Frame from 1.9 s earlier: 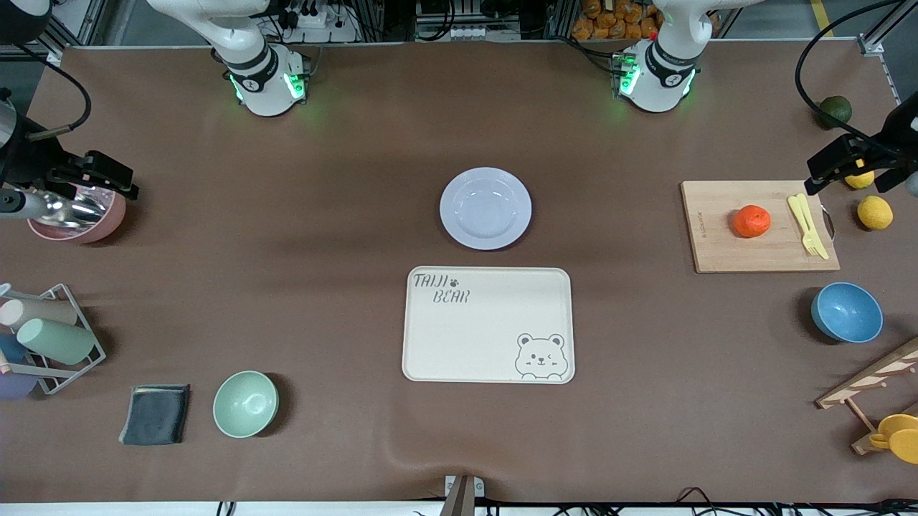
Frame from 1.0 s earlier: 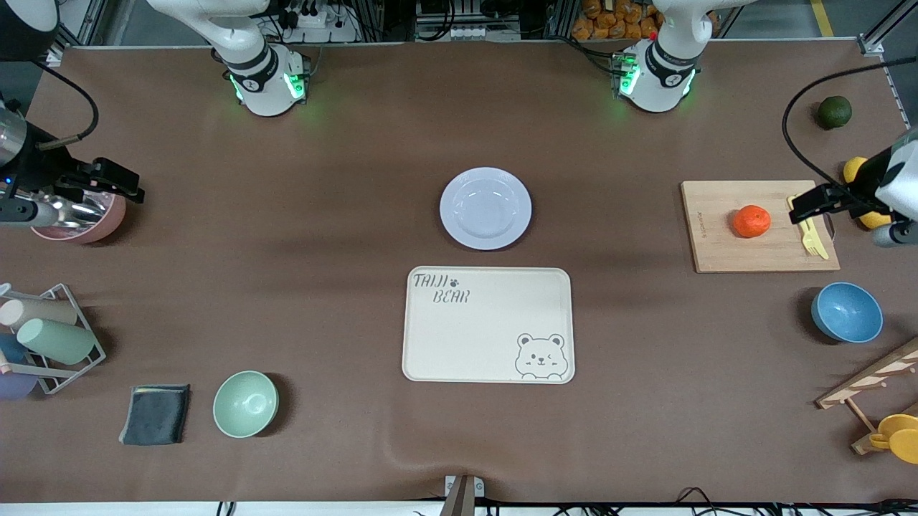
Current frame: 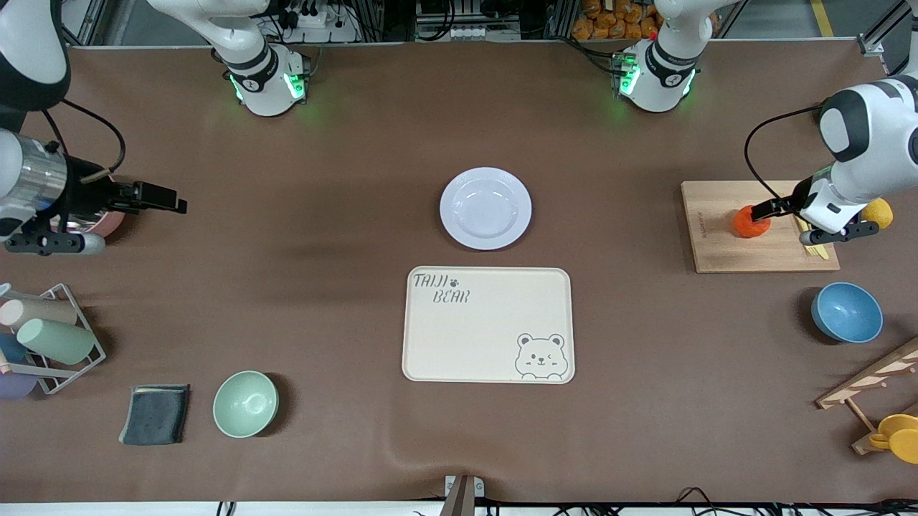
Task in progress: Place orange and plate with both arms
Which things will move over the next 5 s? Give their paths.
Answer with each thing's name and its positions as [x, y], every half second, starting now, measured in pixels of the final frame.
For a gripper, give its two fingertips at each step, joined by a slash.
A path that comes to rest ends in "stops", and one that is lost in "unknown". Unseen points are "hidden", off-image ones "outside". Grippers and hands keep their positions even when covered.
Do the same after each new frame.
orange: [752, 221] [752, 221] [752, 221] [750, 226] [733, 233] [628, 229] [530, 207] [496, 199] hidden [488, 205] [488, 205]
robot's left gripper: [756, 219]/[794, 212] [751, 221]/[787, 214] [744, 221]/[779, 214] [737, 224]/[767, 218] [727, 236]/[754, 233] [611, 234]/[641, 230] [509, 203]/[537, 196] [480, 202]/[506, 194] [469, 214]/[501, 202] [517, 239]/[554, 221] [624, 262]/[665, 237]
robot's right gripper: [139, 209]/[183, 208] [168, 220]/[205, 220] [194, 228]/[225, 233] [218, 232]/[243, 241] [242, 242]/[260, 255] [275, 256]/[291, 270] [294, 259]/[309, 268] [318, 263]/[333, 269] [345, 257]/[363, 262] [367, 245]/[382, 247] [402, 236]/[419, 237]

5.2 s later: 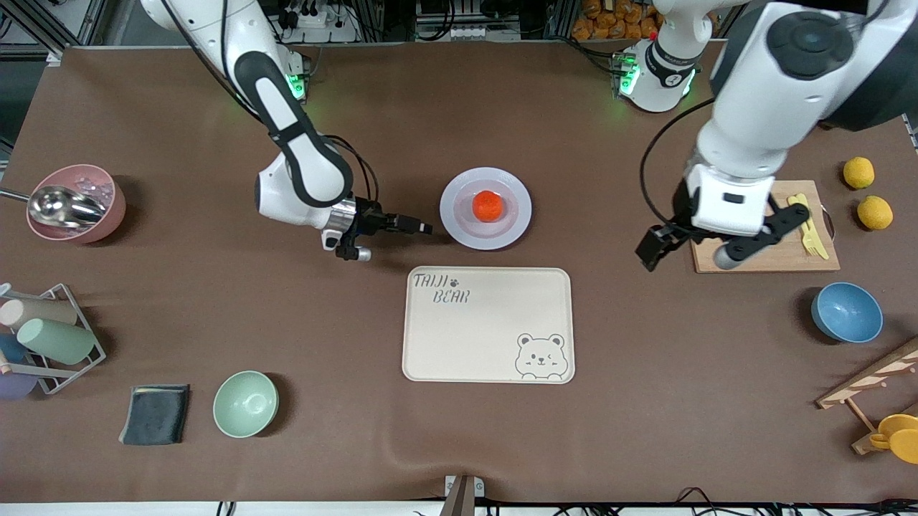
orange: [488, 205] [488, 205] [488, 205] [488, 205] [488, 205] [488, 205] [489, 208] [497, 218] [509, 224] [507, 257] [500, 310]
white plate: [485, 208] [485, 208] [485, 208] [485, 208] [485, 208] [485, 208] [486, 208] [492, 208] [499, 213] [497, 243] [495, 295]
robot's left gripper: [649, 265]/[693, 240] [752, 249]/[806, 235] [794, 221]/[857, 216] [786, 204]/[848, 201] [787, 205]/[848, 202] [797, 206]/[858, 201] stops
robot's right gripper: [415, 229]/[432, 230] [424, 225]/[439, 225] [434, 221]/[448, 220] [438, 219]/[450, 217] [441, 218]/[451, 216] [444, 218]/[451, 216] [451, 215]/[455, 214] [456, 213]/[458, 212] [464, 212]/[465, 212] [457, 243]/[458, 243] [456, 291]/[457, 291]

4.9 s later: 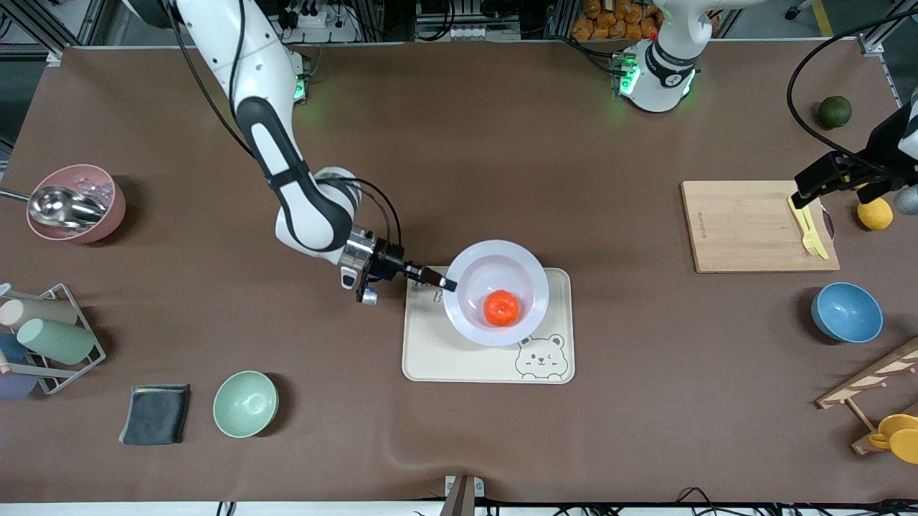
orange: [501, 308] [498, 328] stops
white plate: [495, 292] [492, 314] stops
robot's right gripper: [457, 287]/[457, 288] [456, 307]/[457, 308] [458, 309]/[458, 309] [452, 310]/[456, 311] [447, 309]/[453, 310] [438, 305]/[447, 309] [424, 298]/[442, 308] [367, 288]/[394, 302] [302, 279]/[330, 292] [206, 274]/[232, 283] [137, 249]/[171, 253]

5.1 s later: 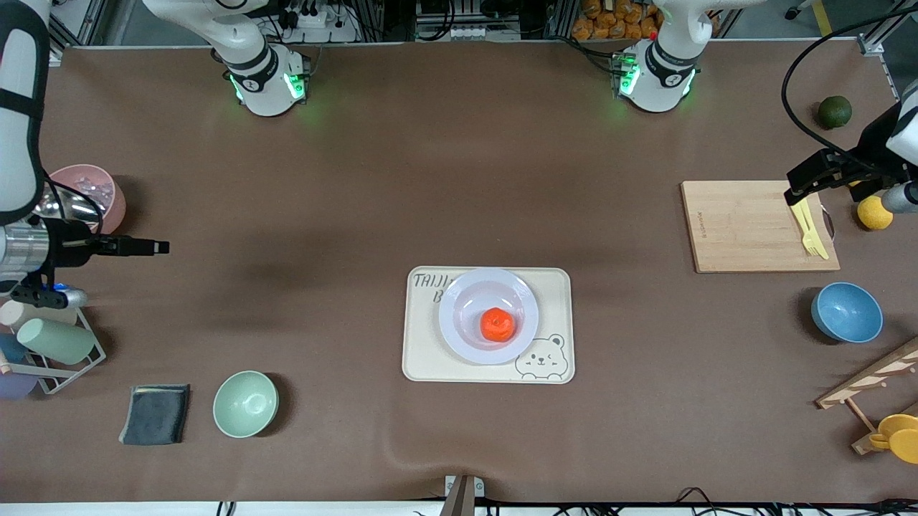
robot's right gripper: [132, 244]/[166, 247] [98, 228]/[142, 226] [58, 194]/[109, 192] [29, 153]/[88, 153] [22, 146]/[84, 146] [23, 149]/[84, 149] [36, 163]/[96, 162] stops

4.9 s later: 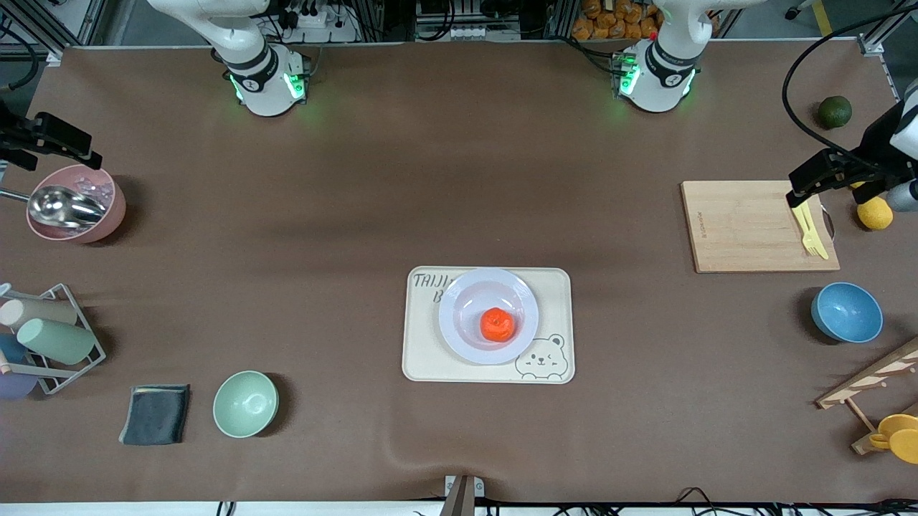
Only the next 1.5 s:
robot's right gripper: [38, 165]/[98, 164] [55, 182]/[113, 181] [57, 187]/[115, 186] [55, 191]/[112, 190]

